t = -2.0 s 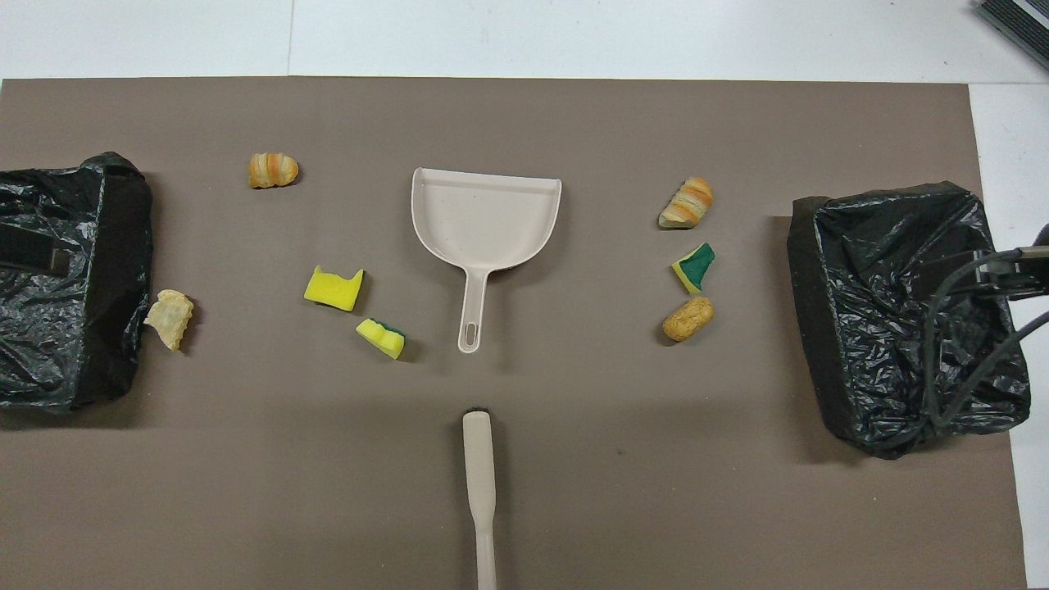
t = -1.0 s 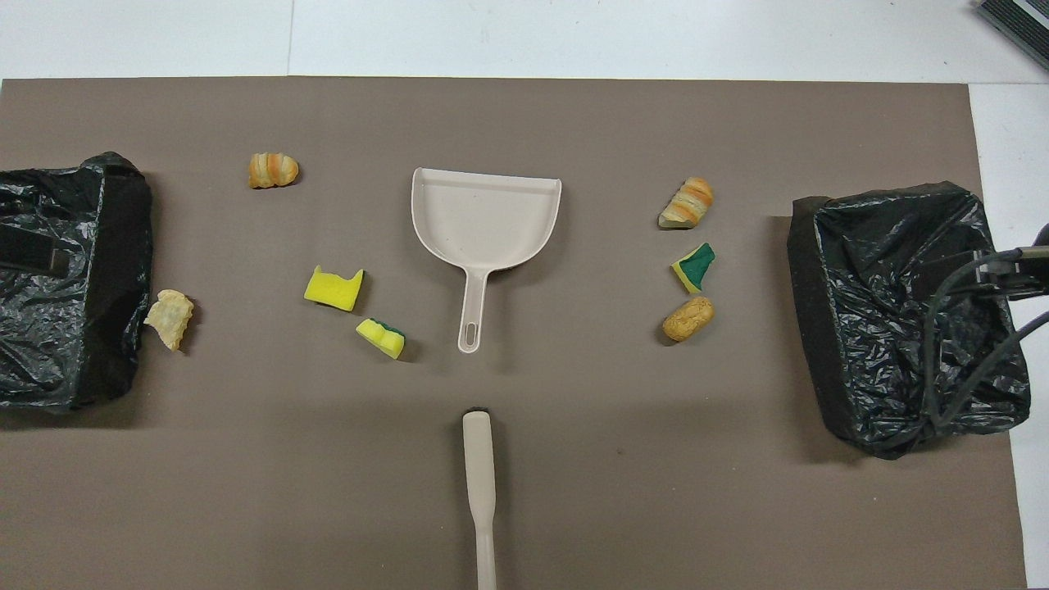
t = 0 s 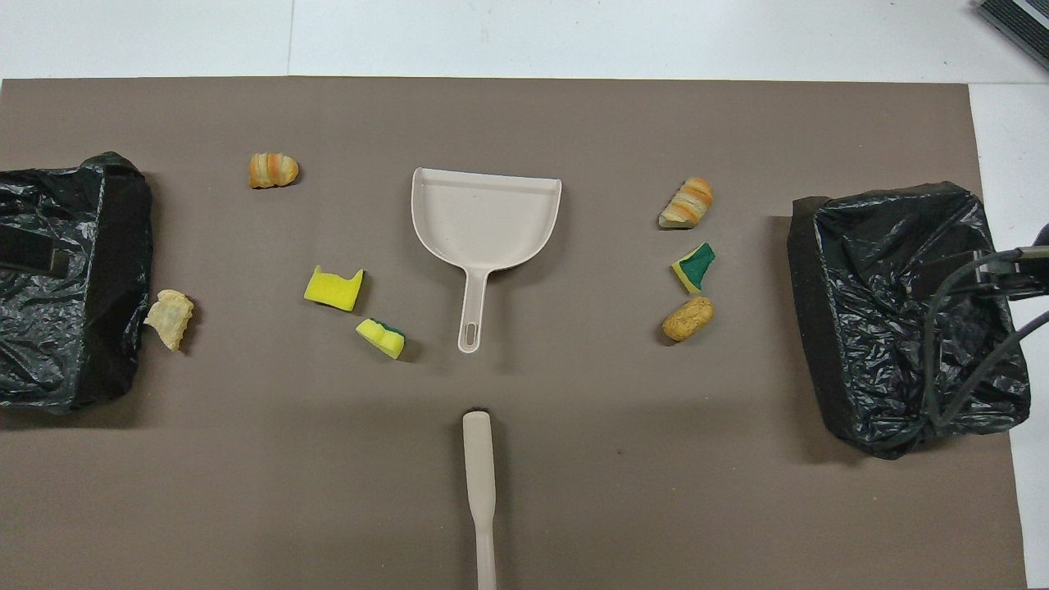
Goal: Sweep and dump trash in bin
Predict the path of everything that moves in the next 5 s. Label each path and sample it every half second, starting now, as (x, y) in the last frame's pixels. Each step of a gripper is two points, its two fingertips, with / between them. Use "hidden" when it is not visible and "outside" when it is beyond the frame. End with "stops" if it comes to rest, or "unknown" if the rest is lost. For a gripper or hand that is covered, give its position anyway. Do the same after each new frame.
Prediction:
robot's left gripper: (54, 265)/outside (54, 265)/outside (54, 265)/outside (55, 267)/outside (75, 268)/outside (82, 269)/outside (62, 268)/outside (153, 294)/(53, 285) (373, 420)/(287, 415) (464, 513)/(390, 510) (497, 556)/(431, 552)
robot's right gripper: (1004, 286)/(915, 287) (1004, 286)/(915, 287) (1004, 286)/(915, 287) (1004, 286)/(915, 287) (1004, 286)/(916, 286) (1002, 286)/(914, 287) (1005, 286)/(917, 287) (1004, 283)/(919, 299) (949, 271)/(868, 286) (818, 274)/(747, 281) (680, 282)/(614, 279)

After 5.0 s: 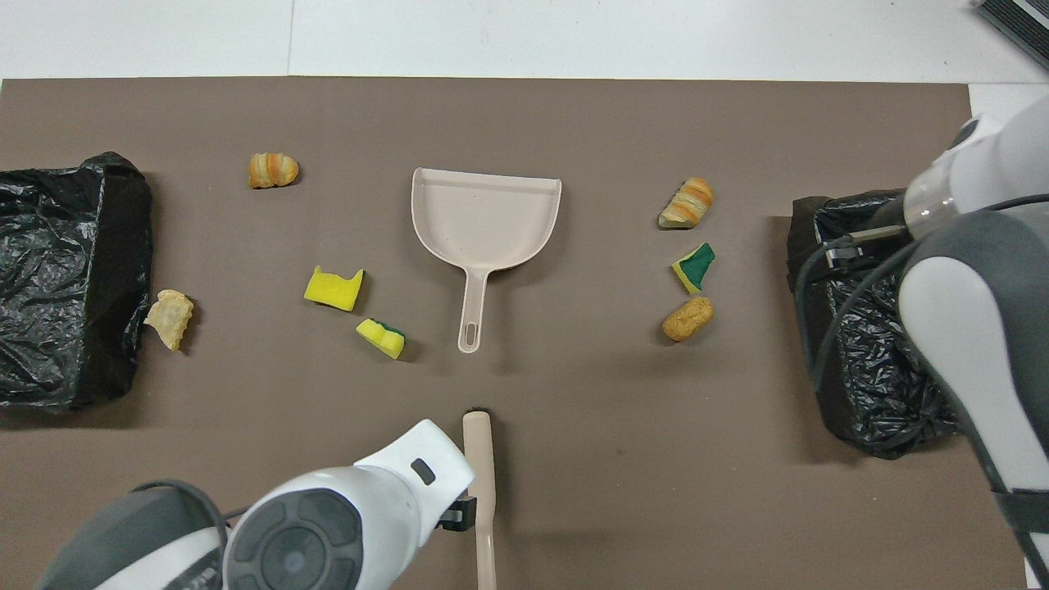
beige dustpan: (483, 231) (483, 231) (483, 231) (483, 231) (486, 231) (485, 229) (498, 212) (537, 204) (567, 243) (565, 271) (558, 298)
beige hand brush: (482, 505) (482, 505) (482, 505) (473, 505) (372, 424) (287, 350) (205, 289) (134, 292) (136, 369) (218, 352) (308, 325)
pale pastry piece: (169, 318) (169, 318) (169, 318) (169, 318) (169, 318) (169, 318) hidden (169, 318) (170, 318) (244, 293) (326, 266)
notched yellow sponge piece: (334, 288) (334, 288) (334, 288) (334, 288) (308, 248) (294, 220) stops
yellow sponge piece: (382, 338) (382, 338) (382, 338) (382, 338) (343, 293) (332, 263) (352, 261) (352, 261) (352, 261) (357, 259) (363, 258)
robot's left gripper: (497, 556)/(430, 551) (508, 553)/(453, 550) (483, 556)/(465, 555) (448, 528)/(430, 529) (361, 438)/(344, 438) (303, 401)/(284, 400) (185, 309)/(165, 303) (113, 356)/(93, 356) (155, 416)/(136, 422) (233, 379)/(215, 384) (335, 362)/(318, 364)
robot's right gripper: (684, 281)/(617, 279) (552, 310)/(489, 297) (500, 338)/(439, 330) (504, 326)/(461, 321) (509, 316)/(474, 313) (508, 313)/(485, 316) (529, 291)/(509, 299) (632, 263)/(615, 278) (647, 306)/(633, 323) (644, 320)/(635, 341) (649, 298)/(645, 320)

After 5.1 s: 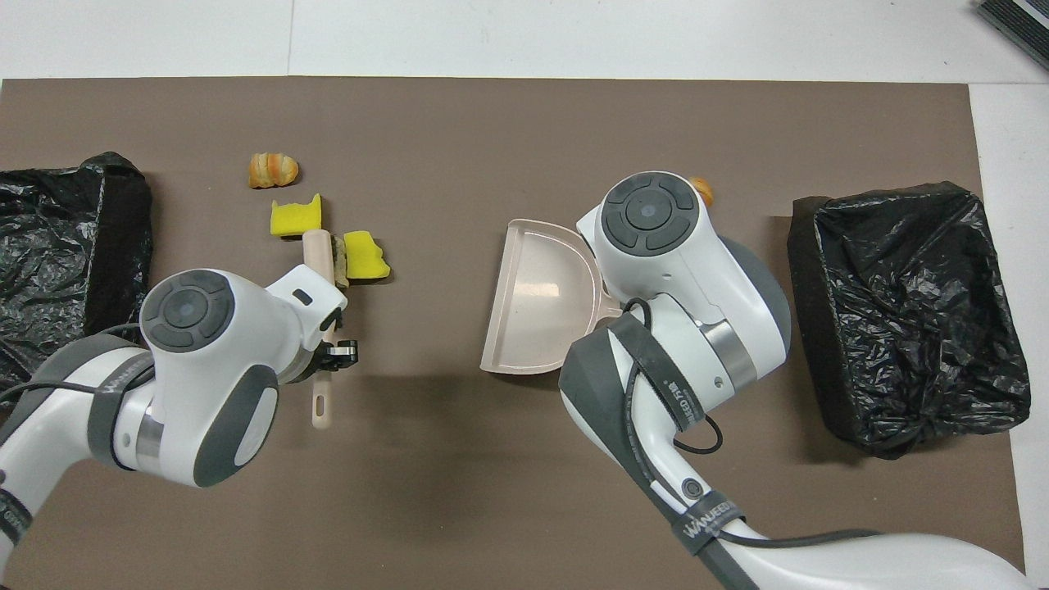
beige dustpan: (557, 302) (547, 293) (544, 298) (539, 302) (538, 303) (538, 303) (538, 303) (538, 302) (541, 300) (537, 293) (537, 274)
beige hand brush: (320, 321) (333, 316) (244, 254) (179, 205) (192, 199) (254, 229) (350, 286) (406, 312) (460, 341) (438, 358) (415, 409)
striped croissant piece: (272, 170) (272, 170) (272, 170) (272, 170) (278, 174) (319, 197) (408, 245) (465, 267) (519, 287) (518, 283) (519, 265)
pale pastry piece: (336, 262) (377, 277) (375, 277) (375, 277) (375, 277) (387, 283) (417, 299) (455, 319) (505, 345) (502, 341) (505, 324)
notched yellow sponge piece: (295, 216) (295, 216) (295, 216) (295, 216) (295, 216) (322, 232) (396, 272) (445, 288) (505, 315) (503, 312) (504, 294)
yellow sponge piece: (364, 257) (410, 268) (411, 269) (411, 269) (411, 269) (422, 274) (450, 289) (493, 302) (553, 305) (552, 300) (556, 285)
robot's left gripper: (346, 365)/(329, 366) (356, 369)/(338, 368) (225, 298)/(207, 294) (144, 240)/(129, 232) (169, 232)/(155, 224) (227, 268)/(213, 260) (338, 328)/(324, 323) (441, 367)/(426, 363) (464, 385)/(447, 384) (425, 419)/(406, 421) (441, 529)/(422, 532)
robot's right gripper: (647, 296)/(643, 318) (641, 292)/(638, 315) (640, 294)/(636, 316) (630, 293)/(627, 315) (627, 294)/(625, 316) (628, 294)/(625, 316) (629, 294)/(626, 315) (629, 294)/(627, 315) (631, 293)/(628, 314) (620, 280)/(618, 301) (633, 249)/(630, 270)

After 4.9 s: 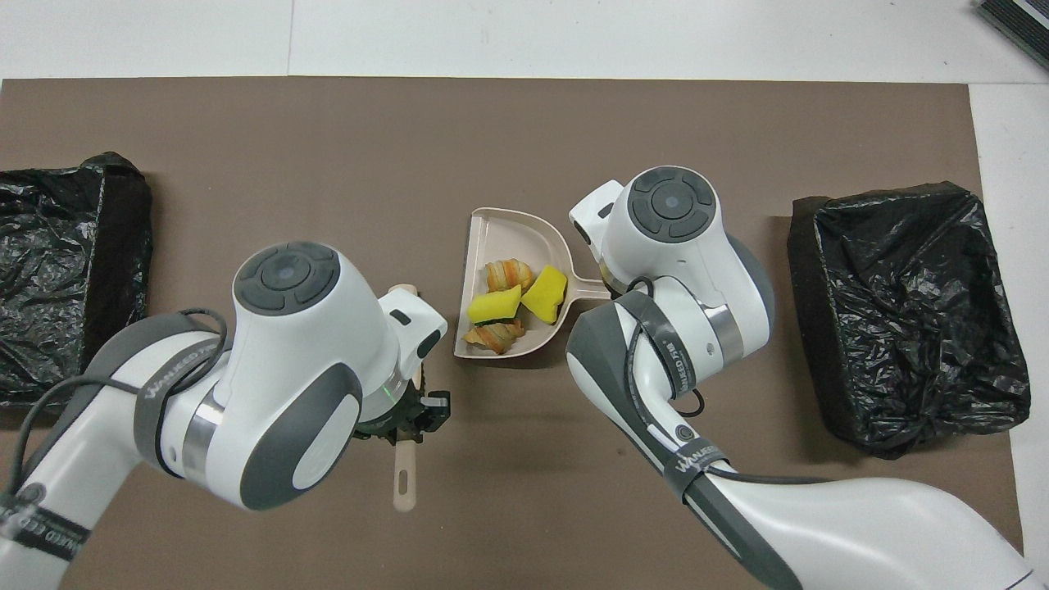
beige dustpan: (526, 285) (593, 219) (742, 180) (877, 207) (978, 275) (1020, 304) (991, 289) (849, 216) (676, 180) (557, 200) (511, 202)
beige hand brush: (403, 390) (473, 507) (482, 506) (496, 506) stops
striped croissant piece: (508, 275) (574, 211) (713, 171) (842, 197) (932, 261) (899, 314) (880, 341) (880, 341) hidden (880, 341) (880, 341)
pale pastry piece: (495, 334) (558, 273) (692, 235) (826, 264) (920, 328) (877, 296) (852, 277) (852, 277) hidden (852, 277) (852, 277)
notched yellow sponge piece: (493, 305) (561, 242) (703, 203) (839, 230) (922, 293) (891, 307) (872, 313) (872, 313) hidden (872, 313) (872, 313)
yellow sponge piece: (544, 295) (615, 233) (759, 199) (898, 225) (987, 279) (945, 307) hidden (921, 320) hidden (921, 320) (921, 320)
robot's left gripper: (430, 508)/(411, 512) (488, 558)/(470, 561) (496, 553)/(478, 555) (509, 552)/(492, 554) (514, 527)/(480, 529) (454, 387)/(386, 389) (301, 300)/(217, 296) (211, 281)/(120, 272) (211, 284)/(121, 268) (203, 283)/(114, 268) (194, 281)/(105, 265)
robot's right gripper: (624, 257)/(622, 278) (708, 218)/(705, 241) (856, 190)/(851, 213) (1022, 221)/(1017, 245) outside outside outside (985, 255)/(969, 279) (752, 255)/(729, 267) (578, 278)/(555, 281) (521, 279)/(500, 279)

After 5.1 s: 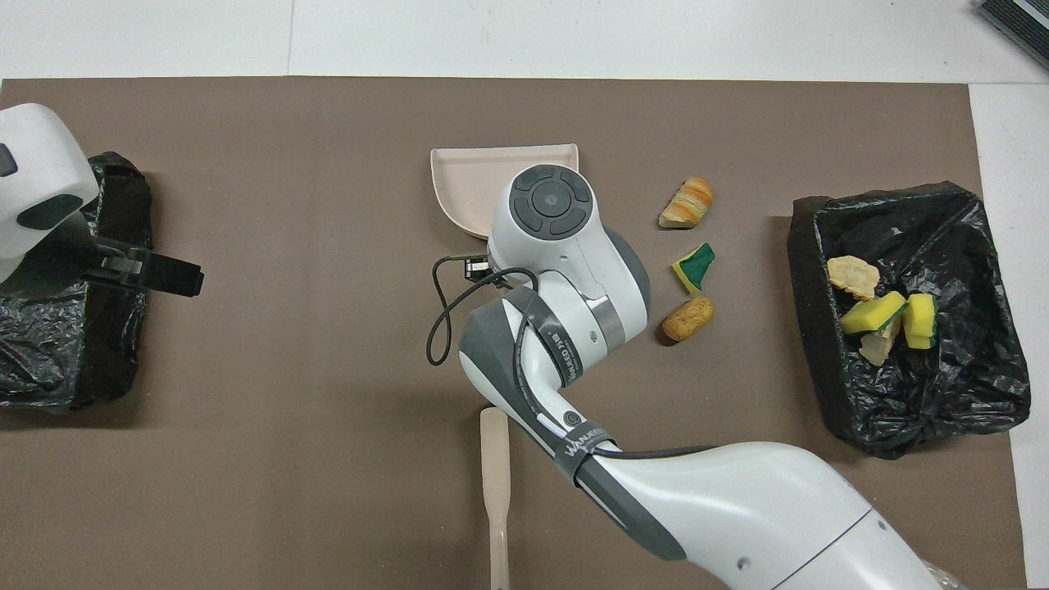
robot's left gripper: (191, 281)/(102, 264) (153, 276)/(63, 262) (144, 271)/(53, 258) (142, 270)/(51, 256) (143, 270)/(51, 256) (142, 270)/(50, 256) (138, 274)/(46, 262) (134, 275)/(41, 263) (130, 276)/(37, 264) (133, 275)/(40, 263) (249, 244)/(163, 224)
robot's right gripper: (520, 278)/(499, 279) (523, 276)/(502, 276) (520, 278)/(499, 278) (520, 277)/(499, 277) (529, 273)/(486, 272) (602, 234)/(536, 232) (625, 296)/(556, 297) (591, 378)/(524, 382) (540, 476)/(472, 481) (516, 530)/(462, 534) (523, 540)/(478, 542)

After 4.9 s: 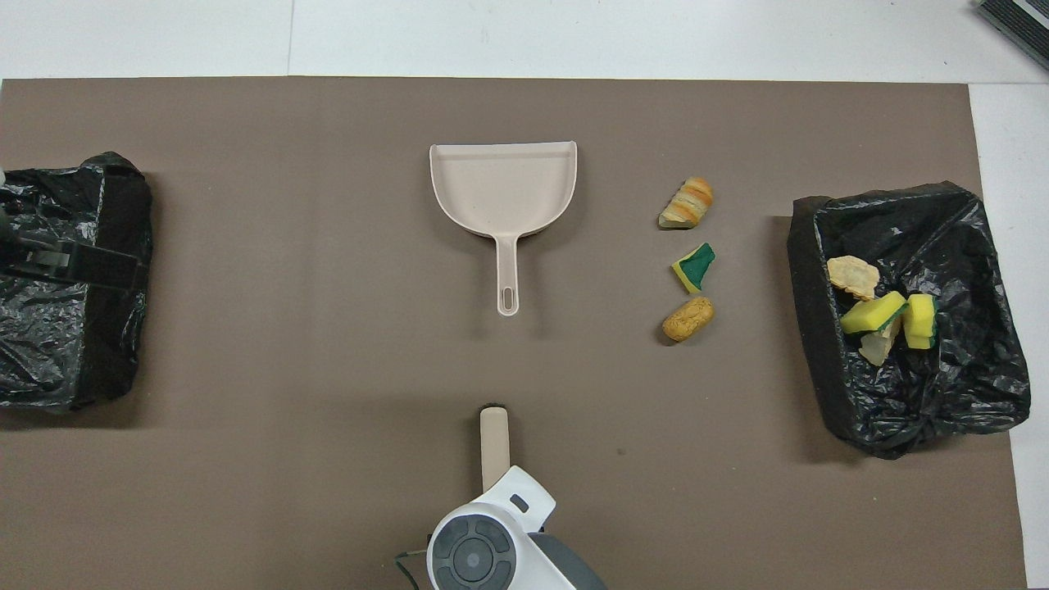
beige dustpan: (505, 200) (505, 200) (505, 200) (504, 200) (503, 198) (495, 212) (469, 283) (476, 328) (482, 340) (483, 347) (477, 349)
beige hand brush: (497, 501) (497, 501) (498, 501) (531, 494) (626, 466) (689, 412) (769, 274) (722, 265) (642, 295) (586, 318) (557, 333)
striped croissant piece: (687, 203) (687, 203) (687, 203) (687, 203) (687, 203) (687, 203) (684, 205) (658, 217) (589, 254) (540, 279) (515, 292)
green and yellow sponge piece: (693, 267) (693, 267) (693, 267) (693, 267) (693, 267) (693, 267) (693, 267) (680, 273) (616, 303) (570, 327) (546, 343)
robot's left gripper: (217, 248)/(129, 227) (418, 234)/(345, 223) (524, 269)/(460, 266) (534, 280)/(479, 280) (503, 265)/(483, 263) (463, 283)/(442, 276) (407, 348)/(394, 330) (406, 371)/(398, 351) (412, 386)/(405, 366) (404, 392)/(397, 372) (397, 390)/(389, 370)
robot's right gripper: (521, 537)/(476, 539) (523, 551)/(478, 553) (518, 556)/(483, 557) (536, 544)/(518, 544) (664, 508)/(646, 509) (763, 403)/(746, 407) (804, 299)/(787, 305) (739, 293)/(724, 300) (650, 332)/(635, 337) (566, 386)/(551, 391) (586, 409)/(569, 414)

